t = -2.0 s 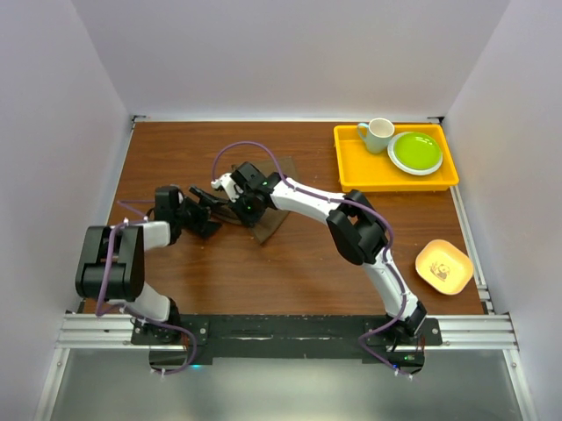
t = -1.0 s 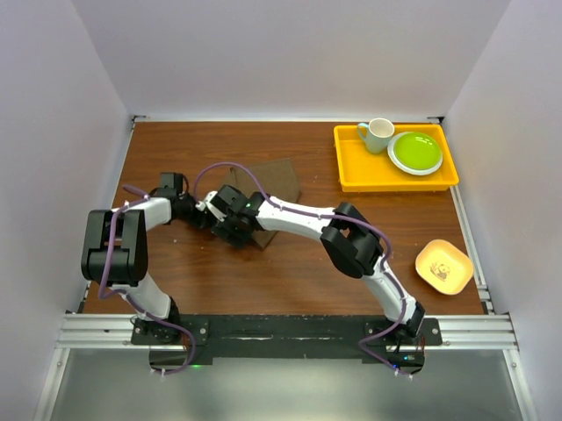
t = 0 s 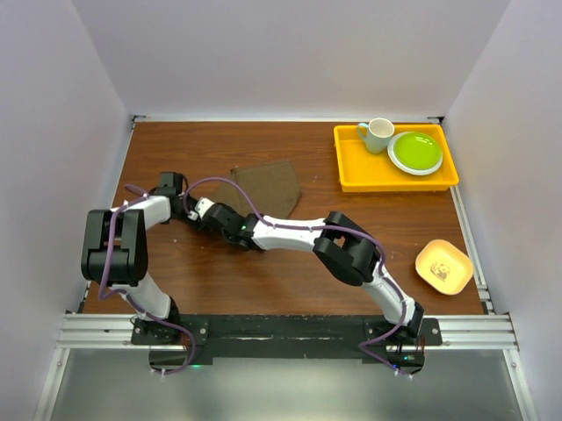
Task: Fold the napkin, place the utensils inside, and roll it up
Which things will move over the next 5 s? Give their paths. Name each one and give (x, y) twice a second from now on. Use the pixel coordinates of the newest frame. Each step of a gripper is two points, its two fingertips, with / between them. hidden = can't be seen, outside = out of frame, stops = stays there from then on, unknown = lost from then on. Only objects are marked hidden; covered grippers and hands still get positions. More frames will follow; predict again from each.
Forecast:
robot's left gripper: (221, 223)/(223, 219) (197, 214)/(207, 201) (222, 215)/(227, 209) (236, 209)/(236, 209) (232, 212)/(232, 212) (230, 211)/(230, 211) (230, 211)/(230, 211) (230, 208)/(230, 208) (231, 207)/(231, 207) (222, 189)/(226, 185) (229, 203)/(229, 203)
robot's right gripper: (239, 224)/(240, 223) (233, 224)/(233, 224) (240, 225)/(240, 225) (241, 227)/(242, 227) (238, 222)/(244, 225) (251, 232)/(267, 220) (253, 234)/(264, 220) (259, 225)/(271, 214) (264, 217)/(267, 216) stops

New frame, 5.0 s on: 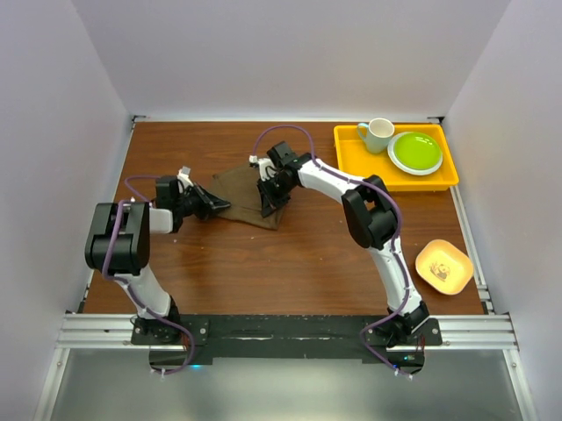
brown cloth napkin: (250, 198) (250, 198) (250, 197) (250, 197) (250, 192) (250, 192) (249, 191) (249, 202) (256, 217) (260, 220) (261, 220)
robot's left gripper: (229, 203)/(229, 203) (229, 204)/(229, 204) (229, 204)/(229, 204) (230, 204)/(230, 204) (230, 204)/(230, 204) (230, 204)/(230, 204) (229, 203)/(229, 203) (205, 186)/(212, 180) (214, 227)/(223, 217) (222, 239)/(230, 228) (229, 234)/(233, 229)
robot's right gripper: (264, 216)/(264, 216) (261, 216)/(268, 213) (271, 222)/(275, 219) (266, 218)/(282, 201) (248, 233)/(253, 211) (247, 227)/(250, 211) (245, 218)/(246, 215) (242, 221)/(243, 219) (239, 239)/(241, 238) stops

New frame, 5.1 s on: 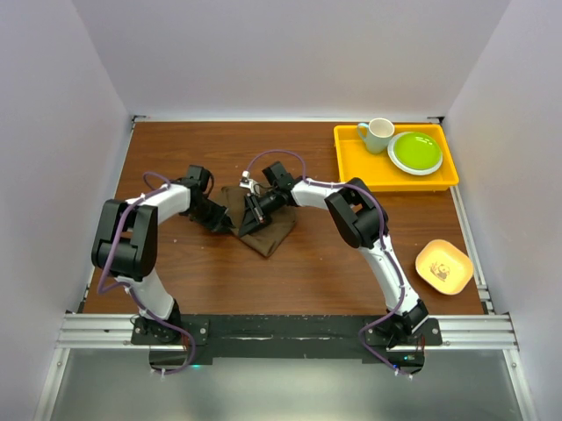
brown cloth napkin: (261, 220) (261, 223) (258, 224) (257, 225) (258, 225) (262, 225) (267, 223) (274, 223) stops
robot's left gripper: (232, 231)/(232, 230) (233, 235)/(233, 235) (232, 240)/(232, 240) (232, 242)/(232, 242) (232, 243)/(232, 243) (225, 242)/(233, 232) (224, 225)/(233, 215) (244, 215)/(244, 215) (252, 223)/(252, 223) stops
robot's right gripper: (240, 236)/(241, 237) (240, 229)/(250, 223) (236, 261)/(243, 242) (236, 249)/(243, 235) (238, 253)/(246, 237) (239, 243)/(241, 241) (251, 238)/(252, 237) (259, 238)/(260, 239) (261, 239)/(262, 239) (264, 231)/(274, 230) (261, 250)/(271, 232)

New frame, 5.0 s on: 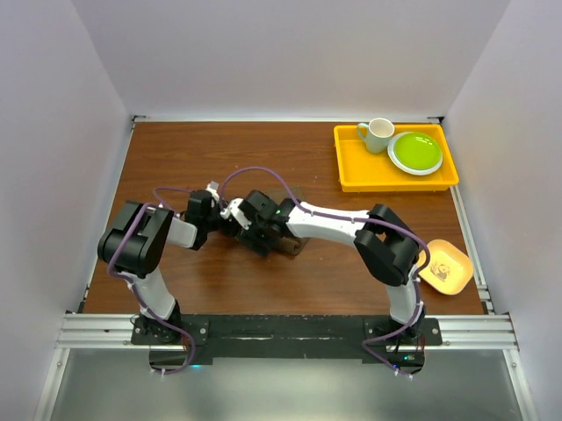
robot's left gripper: (254, 221)/(254, 221) (252, 221)/(252, 220) (218, 225)/(233, 209) (224, 247)/(239, 229) (236, 243)/(246, 228) (244, 232)/(246, 230) (245, 232)/(246, 231) (245, 233)/(246, 231) (219, 239)/(233, 223) (227, 231)/(242, 216) (240, 223)/(253, 210)
robot's right gripper: (261, 250)/(271, 232) (270, 237)/(270, 236) (262, 240)/(263, 239) (261, 241)/(262, 241) (260, 241)/(262, 241) (258, 242)/(262, 240) (251, 245)/(262, 230) (259, 244)/(265, 233) (259, 238)/(260, 237) stops

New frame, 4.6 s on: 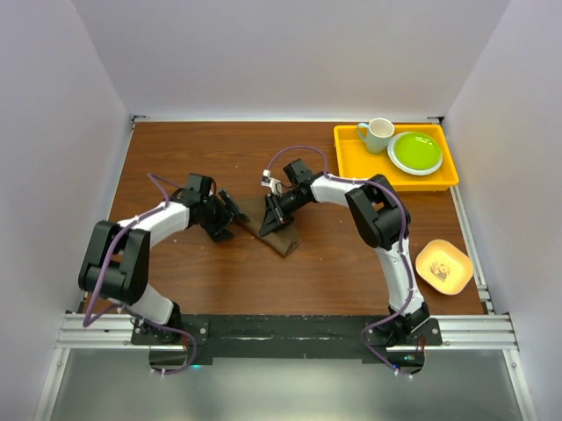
robot's left gripper: (233, 234)/(248, 219) (242, 222)/(252, 211) (243, 223)/(248, 217) (245, 224)/(249, 219) (245, 224)/(249, 220) (228, 222)/(240, 210) (244, 222)/(249, 215) (254, 216)/(255, 214) (253, 217)/(254, 216) (250, 221)/(252, 219) (234, 224)/(240, 213)
robot's right gripper: (262, 236)/(263, 236) (263, 236)/(264, 236) (264, 227)/(275, 220) (250, 247)/(266, 223) (261, 238)/(265, 232) (258, 235)/(261, 233) (260, 234)/(262, 235) (261, 235)/(265, 236) (267, 230)/(281, 221) (263, 243)/(273, 226) (255, 239)/(258, 235)

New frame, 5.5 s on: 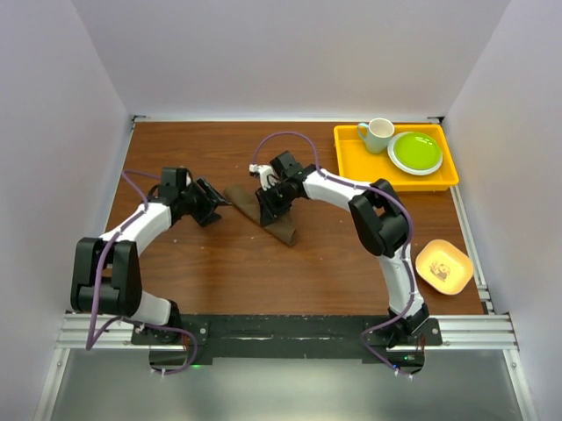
brown cloth napkin: (262, 216) (263, 229) (263, 230) (261, 232) (259, 234) (258, 231) (260, 224) (263, 225) (266, 226) (266, 226) (262, 230)
robot's left gripper: (220, 216)/(230, 204) (237, 223)/(248, 210) (243, 225)/(246, 222) (243, 227)/(244, 224) (242, 228)/(244, 226) (238, 234)/(246, 223) (221, 227)/(233, 212) (251, 208)/(254, 203) (257, 209)/(258, 207) (256, 210)/(257, 208) (252, 211)/(254, 209)
robot's right gripper: (262, 225)/(266, 223) (257, 232)/(259, 233) (255, 232)/(260, 233) (253, 233)/(264, 222) (252, 240)/(263, 224) (259, 235)/(260, 234) (258, 226)/(260, 225) (262, 229)/(264, 229) (263, 228)/(270, 228) (262, 237)/(275, 221) (264, 237)/(273, 219)

